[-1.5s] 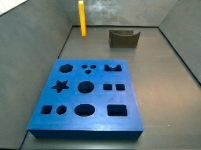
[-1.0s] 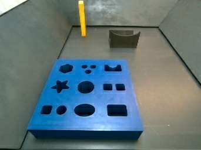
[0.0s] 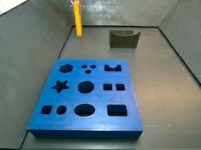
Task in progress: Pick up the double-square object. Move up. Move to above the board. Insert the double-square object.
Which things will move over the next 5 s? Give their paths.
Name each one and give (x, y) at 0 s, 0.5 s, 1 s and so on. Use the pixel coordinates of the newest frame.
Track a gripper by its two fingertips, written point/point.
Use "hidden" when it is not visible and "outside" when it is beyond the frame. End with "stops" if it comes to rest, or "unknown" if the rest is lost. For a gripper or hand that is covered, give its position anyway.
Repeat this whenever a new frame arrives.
yellow double-square peg: (78, 18) (78, 17) (77, 15) (77, 14) (76, 10) (79, 6) (80, 4) hidden hidden (79, 1) (82, 2)
gripper: (82, 14)/(75, 14) (81, 13)/(74, 13) (81, 13)/(73, 13) (81, 9)/(74, 9) (81, 4)/(73, 4) outside outside outside outside outside outside

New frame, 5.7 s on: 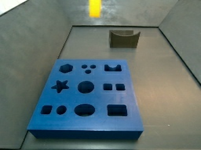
yellow double-square peg: (95, 4) (95, 6) (90, 11) (89, 12) (91, 13) (106, 23) (109, 31) (118, 40) (123, 50) (120, 57) (117, 64)
gripper: outside outside outside outside outside (118, 7)/(108, 1) (116, 25)/(113, 17) (124, 42)/(123, 33) (135, 55)/(131, 45) (128, 57)/(125, 47) (125, 65)/(122, 55)

